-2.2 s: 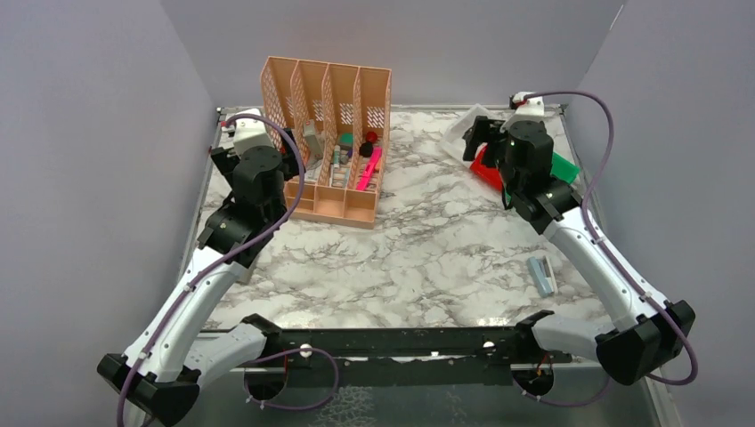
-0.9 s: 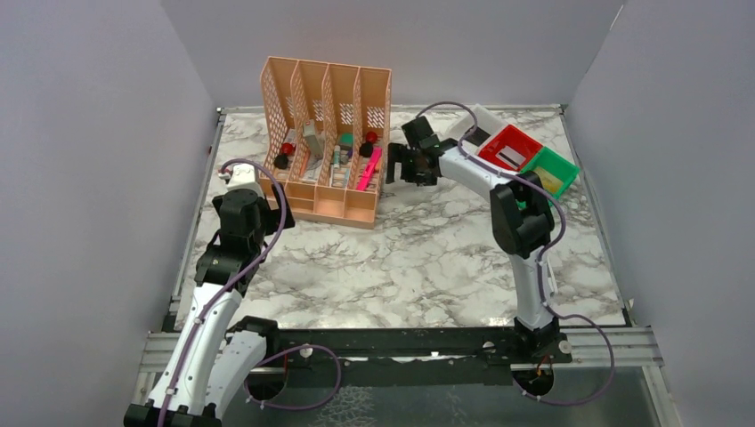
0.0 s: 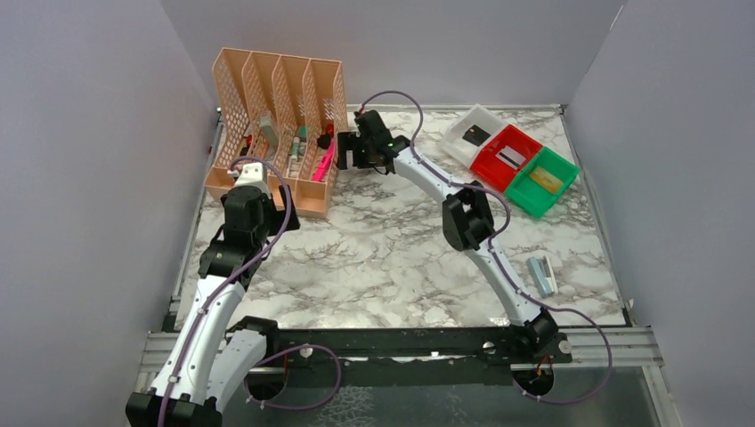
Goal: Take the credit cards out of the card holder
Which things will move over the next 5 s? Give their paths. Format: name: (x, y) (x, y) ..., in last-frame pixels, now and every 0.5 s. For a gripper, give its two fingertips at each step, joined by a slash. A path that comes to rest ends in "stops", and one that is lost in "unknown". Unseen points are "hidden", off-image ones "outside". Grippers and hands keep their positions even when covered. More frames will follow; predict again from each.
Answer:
joined white, red and green bins: (508, 159) (508, 159) (508, 159) (508, 159) (508, 159) (508, 159) (508, 158) (504, 164) (499, 173) (485, 184) (459, 195)
robot's left gripper: (256, 214)/(292, 208) (283, 218)/(316, 216) (310, 208)/(338, 202) (323, 189)/(350, 184) (326, 177)/(354, 174) (300, 189)/(332, 189) (273, 208)/(308, 206) stops
robot's right gripper: (335, 165)/(360, 162) (341, 174)/(367, 170) (389, 182)/(420, 176) (426, 203)/(458, 200) (456, 171)/(486, 178) (466, 152)/(495, 164) (470, 152)/(498, 164) (469, 158)/(495, 170) (461, 173)/(487, 183) (438, 195)/(465, 199) (408, 212)/(435, 211)

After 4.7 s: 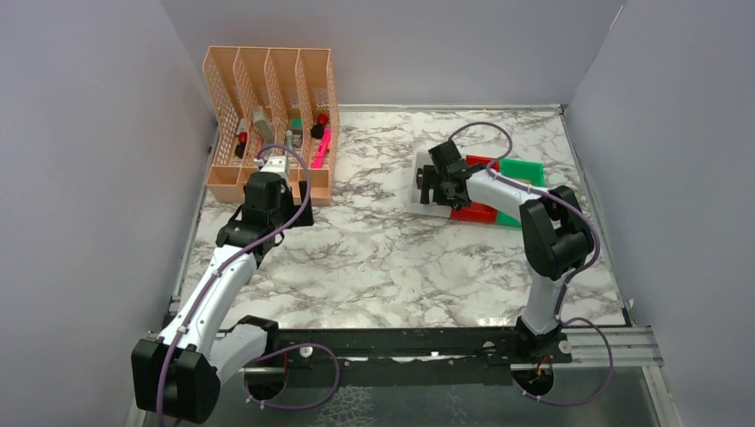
joined white, red and green bins: (477, 189) (446, 199) (426, 201) stops
grey card holder: hidden hidden hidden (241, 264) (245, 267) (251, 271) (261, 277) (264, 282) (264, 284) (266, 284) (311, 273)
robot's left gripper: (274, 210)/(309, 209) (274, 210)/(309, 209) (275, 211)/(309, 210) (265, 218)/(300, 213) (221, 239)/(249, 217) (223, 258)/(245, 234) (256, 259)/(277, 236) (302, 260)/(327, 241) (256, 287)/(273, 256) (246, 295)/(261, 264) (267, 282)/(289, 259)
robot's right gripper: (426, 201)/(454, 203) (396, 219)/(423, 217) (376, 219)/(403, 218) (376, 212)/(405, 209) (397, 215)/(428, 211) (416, 226)/(448, 222) (423, 242)/(455, 238) (411, 263)/(440, 259) stops

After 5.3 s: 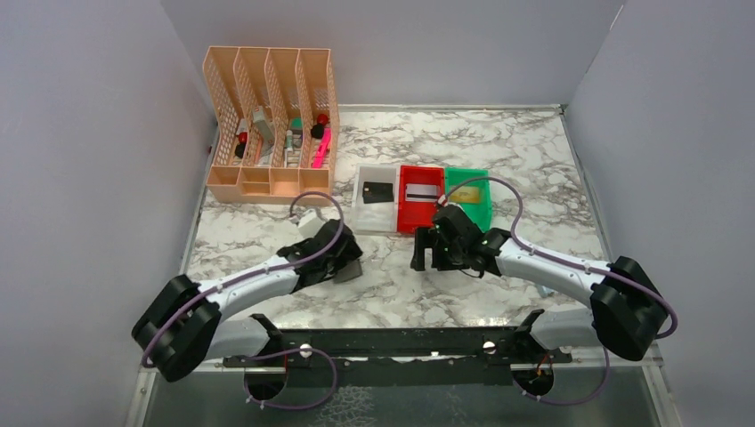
grey card holder: (344, 264) (376, 267) (394, 270) stops
robot's left gripper: (333, 266)/(358, 251) (379, 273)/(408, 264) (358, 281)/(388, 274) (335, 274)/(361, 265) (341, 273)/(365, 265) (346, 274)/(371, 267) (352, 275)/(377, 270) (351, 276)/(377, 270) (351, 275)/(378, 270) (355, 270)/(383, 267) (370, 268)/(399, 272)
robot's right gripper: (413, 265)/(442, 263) (421, 262)/(450, 264) (422, 265)/(445, 267) (396, 263)/(412, 259) (392, 270)/(407, 264) (397, 265)/(403, 262) (400, 264)/(401, 264) (405, 267)/(406, 267) (426, 279)/(430, 279) (423, 282)/(433, 284) (418, 279)/(426, 282)

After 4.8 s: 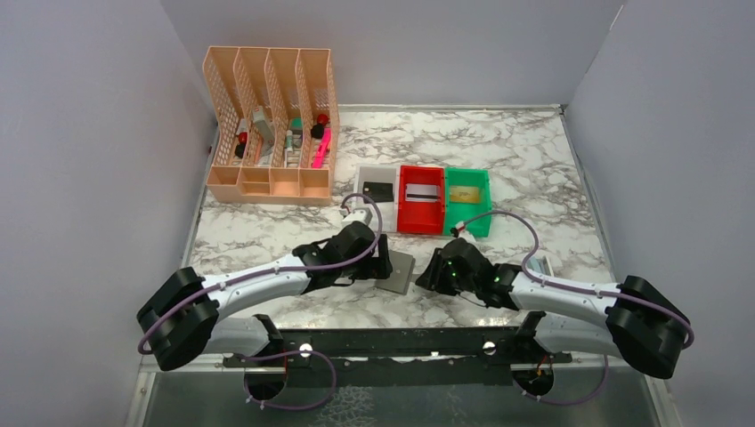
grey card holder: (395, 271) (395, 272) (387, 270) (378, 270) (378, 272) (395, 277) (403, 274) (389, 270) (385, 274) (390, 275) (396, 277)
robot's left gripper: (362, 268)/(391, 269) (381, 267)/(410, 274) (355, 257)/(387, 259) (338, 257)/(370, 254) (337, 260)/(370, 259) (353, 260)/(384, 263) (363, 259)/(392, 262) (340, 254)/(369, 250) (343, 260)/(374, 259) (378, 263)/(401, 268) (396, 278)/(409, 282)
robot's right gripper: (418, 281)/(428, 283) (419, 280)/(420, 280) (409, 270)/(409, 270) (382, 262)/(382, 262) (399, 274)/(400, 274) (430, 283)/(431, 283) (425, 277)/(426, 277) (392, 264)/(392, 264) (411, 272)/(411, 272) (423, 277)/(423, 277) (426, 280)/(431, 281)

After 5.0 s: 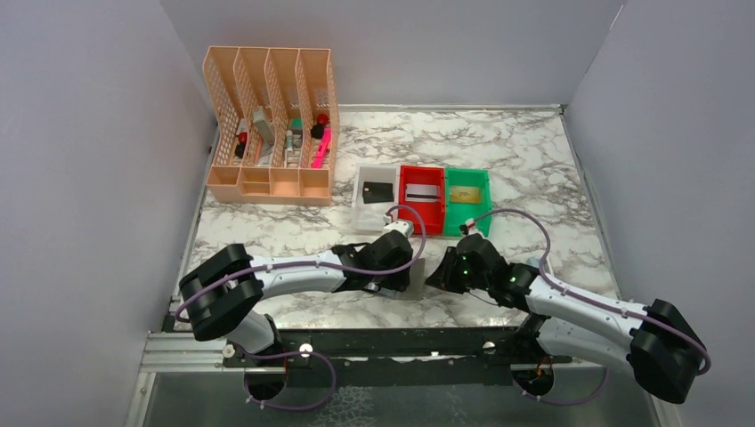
robot's left gripper: (396, 278)/(409, 282) (397, 278)/(409, 282) (396, 277)/(408, 280) (386, 269)/(404, 273) (387, 269)/(404, 274) (382, 268)/(402, 273) (385, 272)/(403, 277) (404, 277)/(420, 282) (411, 287)/(426, 292) (411, 288)/(426, 293) (400, 280)/(416, 286)
robot's right gripper: (427, 281)/(431, 282) (419, 265)/(426, 266) (413, 275)/(415, 275) (415, 285)/(418, 285) (413, 284)/(416, 284) (413, 284)/(416, 284) (413, 284)/(416, 284) (415, 280)/(418, 280) (433, 263)/(437, 264) (419, 272)/(423, 273) (418, 280)/(421, 281)

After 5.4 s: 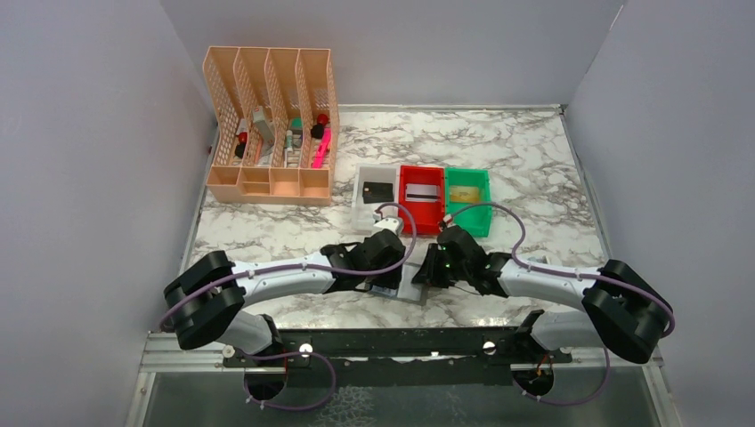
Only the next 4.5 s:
robot's right gripper: (413, 281)/(416, 281) (398, 279)/(402, 280) (395, 283)/(399, 284) (395, 284)/(397, 284) (399, 285)/(399, 285) (405, 286)/(408, 287) stops

